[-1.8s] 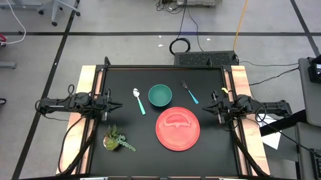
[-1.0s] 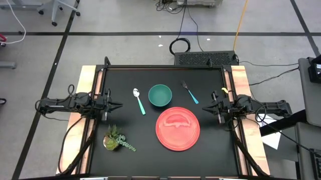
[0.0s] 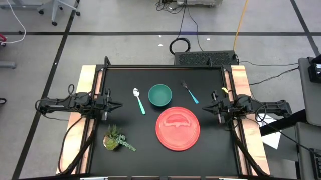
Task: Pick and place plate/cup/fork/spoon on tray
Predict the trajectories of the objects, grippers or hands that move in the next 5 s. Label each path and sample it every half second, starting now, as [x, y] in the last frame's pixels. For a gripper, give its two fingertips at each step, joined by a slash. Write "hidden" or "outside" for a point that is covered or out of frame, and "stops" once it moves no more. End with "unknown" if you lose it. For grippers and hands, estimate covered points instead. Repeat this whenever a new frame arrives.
left gripper: [122, 105]/[122, 104] [122, 101]/[121, 99] [121, 96]/[120, 94] [122, 89]/[121, 87] [126, 82]/[126, 81] [135, 78]/[135, 76] [146, 76]/[145, 74] [153, 76]/[153, 75] [157, 78]/[158, 76] [158, 80]/[161, 77] [156, 82]/[163, 77]

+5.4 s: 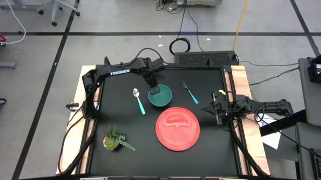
left gripper: [154, 84]/[165, 78] [154, 84]/[165, 77] [154, 87]/[166, 80] [154, 87]/[165, 80] [154, 87]/[165, 80] [154, 89]/[165, 82] [157, 88]/[159, 85] [156, 87]/[159, 84] [158, 86]/[160, 83] [156, 89]/[159, 86] [156, 89]/[158, 86]

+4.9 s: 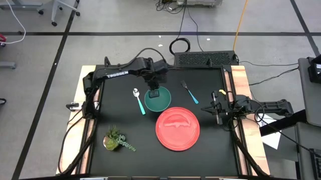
green cup: [157, 99] [155, 101] [152, 98] [147, 100] [143, 105] [144, 109] [152, 115] [159, 119] [165, 119] [172, 119] [175, 121]
left gripper: [156, 89]/[159, 86] [155, 90]/[157, 87] [152, 86]/[154, 83] [147, 90]/[148, 86] [143, 95]/[145, 92] [144, 99]/[146, 96] [153, 105]/[155, 102] [161, 109]/[163, 106] [166, 110]/[168, 107] [174, 110]/[175, 107] [177, 112]/[178, 109]

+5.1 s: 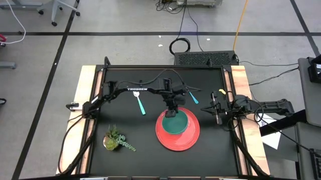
green cup: [175, 122] [172, 123] [170, 126] [170, 127] [171, 126] [171, 126] stops
left gripper: [176, 113]/[178, 110] [172, 114]/[174, 111] [170, 117]/[172, 114] [170, 118]/[172, 115] [171, 118]/[172, 115] [171, 118]/[173, 115] [172, 118]/[173, 116] [172, 118]/[174, 116] [172, 120]/[175, 115] [172, 121]/[176, 114] [172, 122]/[177, 113]

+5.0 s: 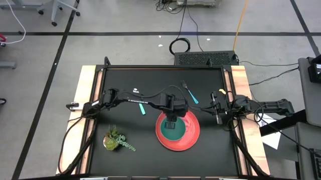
left gripper: [172, 122]/[177, 113] [172, 118]/[178, 109] [172, 111]/[179, 102] [164, 96]/[171, 91] [154, 88]/[157, 85] [146, 90]/[146, 88] [143, 94]/[143, 92] [138, 95]/[138, 94] [137, 100]/[137, 99] [136, 103]/[136, 102] [135, 105]/[135, 103]

